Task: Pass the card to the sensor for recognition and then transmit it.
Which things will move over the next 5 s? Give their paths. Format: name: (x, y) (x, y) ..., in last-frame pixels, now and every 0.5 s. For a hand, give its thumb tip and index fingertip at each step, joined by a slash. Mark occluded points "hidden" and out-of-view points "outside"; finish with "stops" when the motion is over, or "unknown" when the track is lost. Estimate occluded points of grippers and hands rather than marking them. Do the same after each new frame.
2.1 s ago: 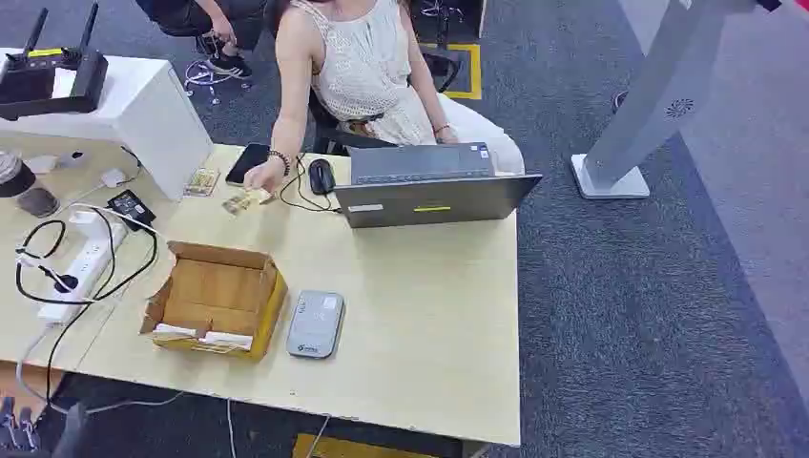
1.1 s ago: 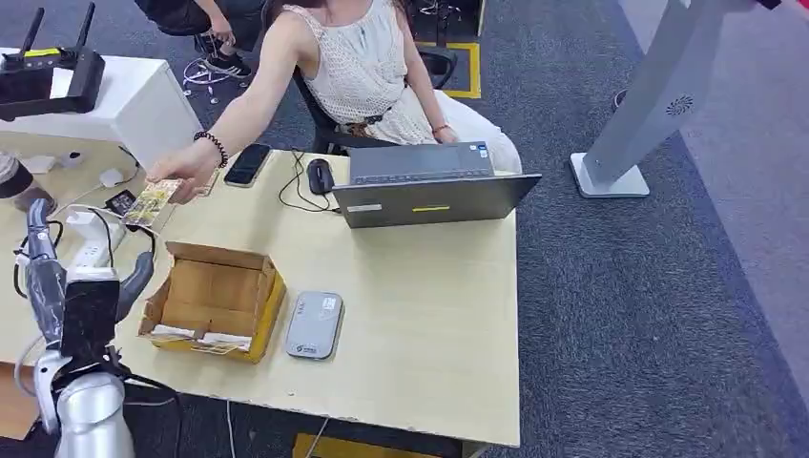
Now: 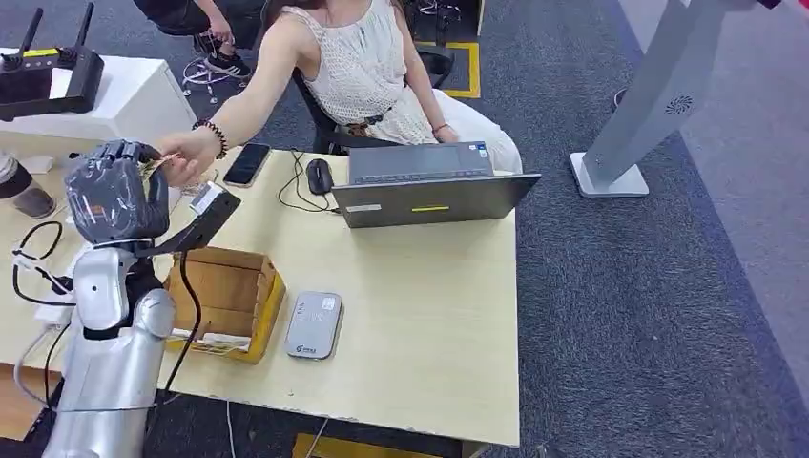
yellow printed card: (147, 170) (169, 176) hidden hidden hidden hidden (239, 194) hidden (276, 208) (262, 211) (262, 211)
robot hand: (157, 172)/(154, 152) (174, 177)/(171, 161) (220, 218)/(218, 204) (266, 260)/(265, 247) (312, 301)/(312, 290) (311, 283)/(310, 268) (249, 197)/(248, 181) (252, 186)/(248, 158) (267, 225)/(259, 151) (280, 295)/(271, 215) (264, 358)/(267, 280)
human hand on the left: (155, 153)/(158, 168) (247, 138)/(259, 147) (254, 145)/(265, 154) (261, 151)/(271, 161) (268, 158)/(277, 168) (264, 157)/(273, 166) (286, 197)/(269, 215) (248, 177)/(253, 195) (269, 191)/(263, 197) (289, 163)/(284, 174) (305, 162)/(298, 172)

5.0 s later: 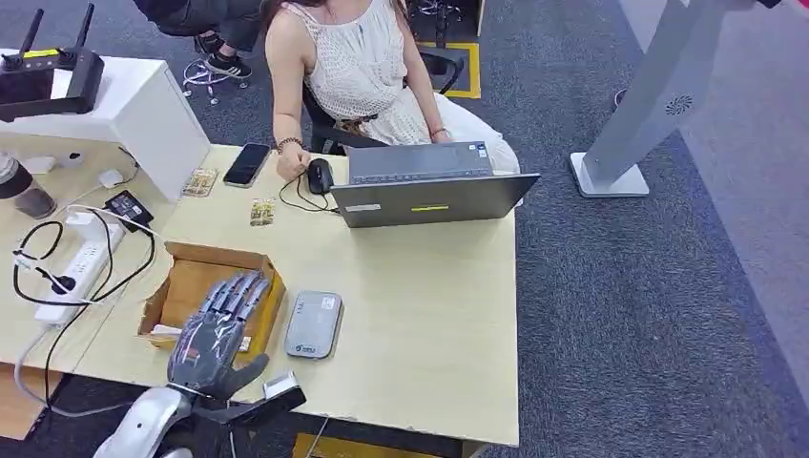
robot hand: (264, 358)/(267, 280) (252, 381)/(257, 304) (235, 382)/(235, 305) (216, 371)/(205, 295) (197, 361)/(174, 285) (204, 367)/(183, 292) (212, 364)/(195, 291) (218, 368)/(201, 294) (221, 373)/(205, 301) (220, 368)/(208, 308) (216, 354)/(209, 316)
human hand on the left: (305, 162)/(298, 172) (308, 157)/(302, 167) (308, 156)/(303, 166) (309, 155)/(303, 165) (310, 154)/(303, 164) (310, 154)/(303, 164) (310, 154)/(303, 164) (310, 154)/(303, 164) (310, 154)/(303, 164) (300, 145)/(295, 155) (283, 129)/(281, 140)

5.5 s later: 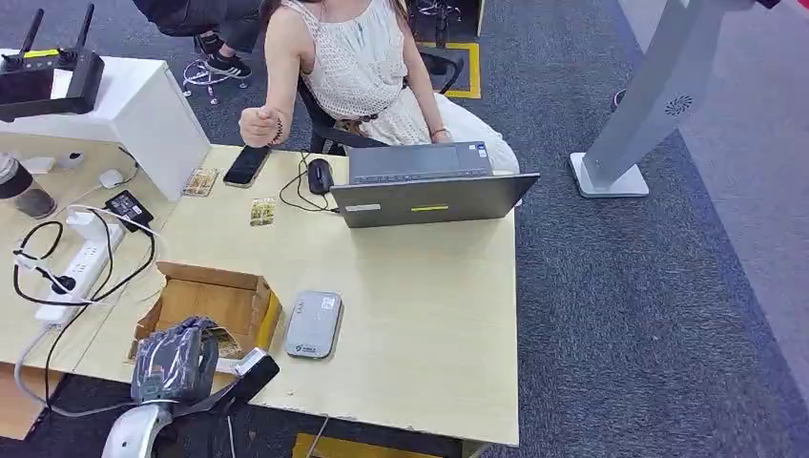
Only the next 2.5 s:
yellow printed card: (216, 338) (198, 244) (168, 149) (249, 189) (261, 195) (260, 195)
open yellow cardboard box: (205, 321) (205, 324) (205, 324) (205, 324) (205, 324) (208, 304)
robot hand: (212, 340)/(210, 324) (190, 244)/(188, 229) (169, 158)/(164, 135) (208, 217)/(152, 143) outside outside
human hand on the left: (267, 114)/(267, 125) (245, 216)/(230, 230) (171, 140)/(181, 154) (244, 187)/(241, 198) (240, 240)/(214, 255) (226, 249)/(199, 253)

